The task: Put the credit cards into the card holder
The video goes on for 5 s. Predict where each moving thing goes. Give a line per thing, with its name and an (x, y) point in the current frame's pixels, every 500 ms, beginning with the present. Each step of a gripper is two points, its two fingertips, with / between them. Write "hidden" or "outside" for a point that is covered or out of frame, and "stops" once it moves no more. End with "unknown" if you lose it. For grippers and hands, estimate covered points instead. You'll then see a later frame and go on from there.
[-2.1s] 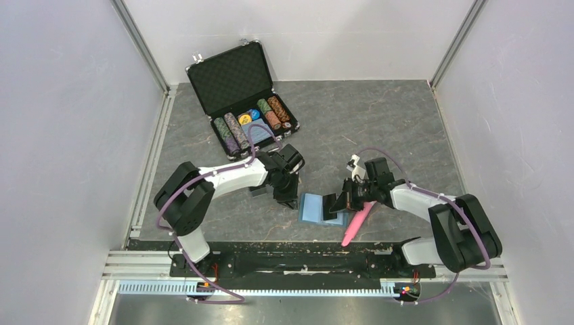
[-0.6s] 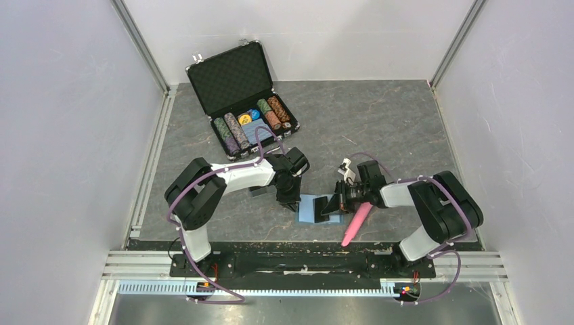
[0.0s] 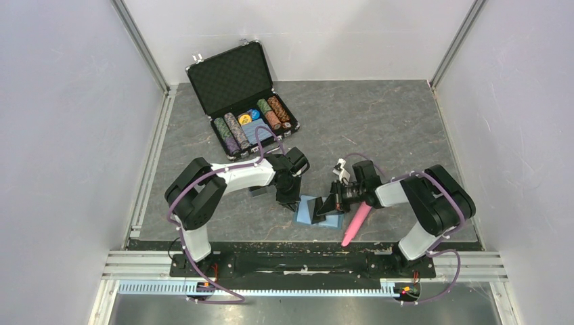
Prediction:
blue card holder: (319, 212) (319, 210) (321, 209) (321, 207) (322, 205) (327, 204) (333, 202) stops
black credit card: (317, 210) (318, 209) (324, 207) (322, 205) (320, 203) (323, 204) (328, 203) stops
pink microphone: (360, 217) (360, 217) (360, 217) (360, 217) (360, 217) (360, 217) (361, 217) (364, 217) (369, 220) (377, 224) (385, 231)
robot's left gripper: (296, 210)/(296, 210) (296, 210)/(296, 210) (298, 210)/(298, 210) (298, 210)/(298, 210) (298, 210)/(298, 210) (300, 209)/(300, 209) (302, 209)/(302, 209) (302, 209)/(302, 209) (303, 209)/(303, 209) (304, 208)/(304, 208) (310, 207)/(310, 207)
robot's right gripper: (317, 214)/(317, 214) (318, 212)/(318, 212) (323, 211)/(323, 211) (321, 207)/(321, 207) (314, 207)/(316, 208) (314, 206)/(323, 207) (318, 206)/(332, 203) (323, 206)/(340, 201) (328, 201)/(339, 197) stops

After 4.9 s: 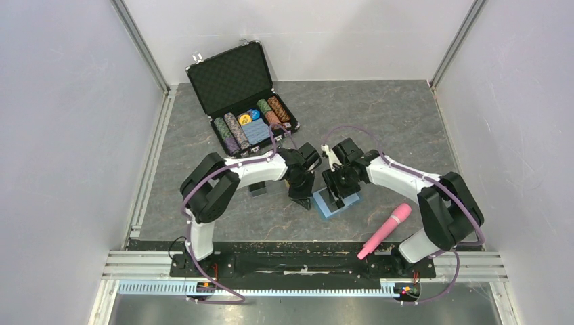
blue card holder: (336, 199) (336, 201) (334, 202) (332, 202) (330, 202) (326, 202) stops
black credit card: (331, 200) (326, 199) (323, 200) (321, 200) (318, 200) stops
robot's left gripper: (309, 207)/(309, 207) (314, 204)/(314, 204) (310, 204)/(310, 204) (308, 204)/(308, 204) (306, 205)/(306, 205) (299, 197)/(302, 198) (289, 175)/(305, 178) (243, 171)/(262, 163) (230, 184)/(245, 179) (241, 184)/(241, 184) (248, 184)/(248, 184)
robot's right gripper: (331, 202)/(341, 197) (327, 210)/(331, 208) (322, 204)/(326, 203) (328, 203)/(332, 203) (321, 203)/(324, 203) (319, 192)/(324, 191) (308, 163)/(316, 160) (278, 166)/(286, 163) (259, 182)/(265, 180) (257, 182)/(262, 181) (253, 185)/(258, 183)

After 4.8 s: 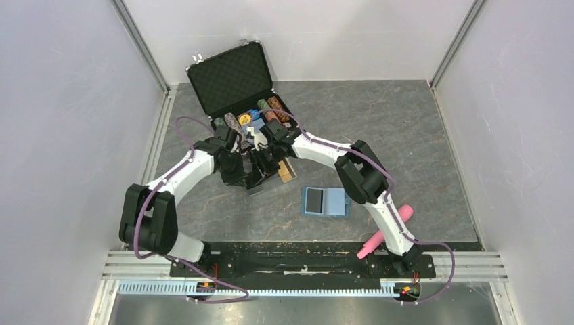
black credit card: (254, 180) (255, 180) (259, 180) (259, 180) (259, 180) (259, 180) (259, 180) (258, 179) (257, 177) (258, 172) (268, 160)
robot's left gripper: (246, 184)/(246, 184) (249, 184)/(249, 184) (251, 184)/(251, 184) (251, 184)/(251, 184) (251, 185)/(251, 185) (251, 185)/(251, 185) (252, 185)/(252, 185) (252, 185)/(252, 185) (252, 185)/(252, 185) (251, 185)/(251, 185) (234, 191)/(247, 187)
robot's right gripper: (254, 184)/(258, 182) (257, 183)/(265, 179) (266, 183)/(270, 180) (266, 183)/(266, 183) (267, 187)/(267, 187) (265, 187)/(268, 185) (266, 185)/(266, 185) (266, 185)/(266, 185) (255, 184)/(257, 183) (259, 183)/(259, 183) (274, 159)/(274, 159)

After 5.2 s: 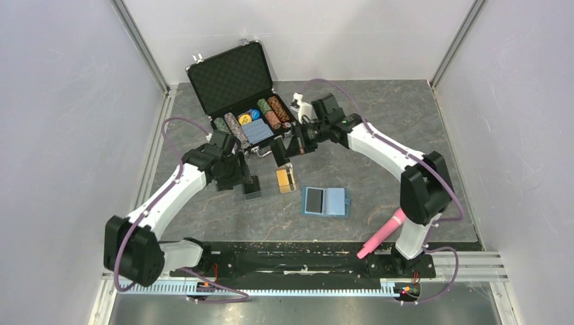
black credit card: (280, 152) (306, 166) (307, 162) (309, 164) (309, 177) (316, 195) (322, 196) stops
robot's left gripper: (234, 187)/(251, 181) (280, 174)/(294, 168) (302, 167)/(306, 165) (306, 165)/(306, 165) (307, 179)/(307, 179) (314, 196)/(314, 196) (320, 196)/(320, 196) (322, 196)/(322, 196) (317, 202)/(317, 202) (319, 201)/(319, 201) (322, 201)/(322, 201)
robot's right gripper: (285, 156)/(285, 156) (312, 172)/(312, 172) (313, 167)/(313, 167) (313, 170)/(316, 170) (328, 183)/(339, 185) (342, 199)/(354, 200) (344, 203)/(351, 203) (344, 204)/(348, 204) stops

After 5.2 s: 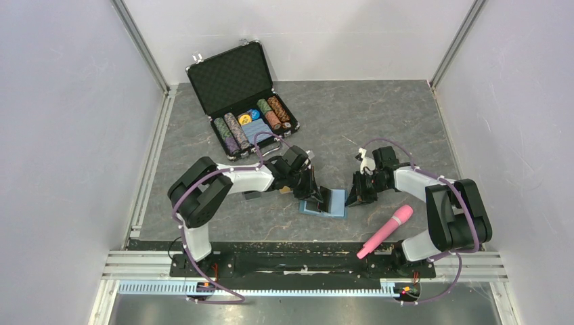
clear tray with black and gold cards: (269, 184) (269, 184) (269, 184) (269, 184) (269, 184) (269, 184) (269, 184) (268, 183) (255, 186) (245, 188) (245, 188)
robot's left gripper: (322, 201)/(322, 201) (320, 201)/(320, 201) (320, 202)/(320, 202) (320, 206)/(325, 206) (316, 208)/(327, 207) (322, 205)/(333, 205) (323, 205)/(338, 207) (311, 174)/(319, 174) (279, 182)/(283, 182) (290, 180)/(299, 180) (293, 202)/(306, 201)

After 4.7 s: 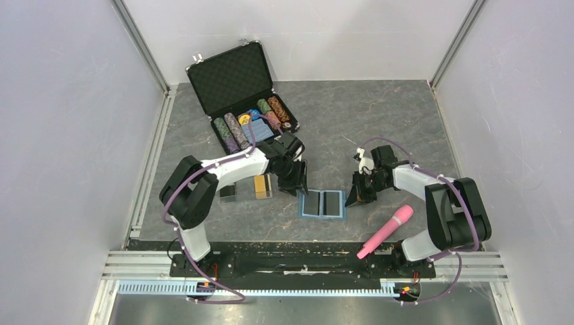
robot's left gripper: (296, 194)/(307, 193) (301, 203)/(313, 201) (304, 201)/(314, 199) (323, 199)/(331, 197) (329, 206)/(335, 205) (326, 209)/(327, 209) (326, 210)/(327, 210) (322, 211)/(326, 210) (317, 209)/(320, 208) (311, 206)/(314, 206) (311, 206)/(314, 206)
robot's right gripper: (346, 205)/(346, 205) (347, 206)/(347, 206) (347, 206)/(347, 206) (346, 206)/(346, 206) (342, 207)/(342, 207) (344, 201)/(346, 201) (340, 202)/(341, 202) (339, 211)/(339, 211) (332, 208)/(332, 208) (329, 208)/(329, 208) (329, 212)/(331, 211)

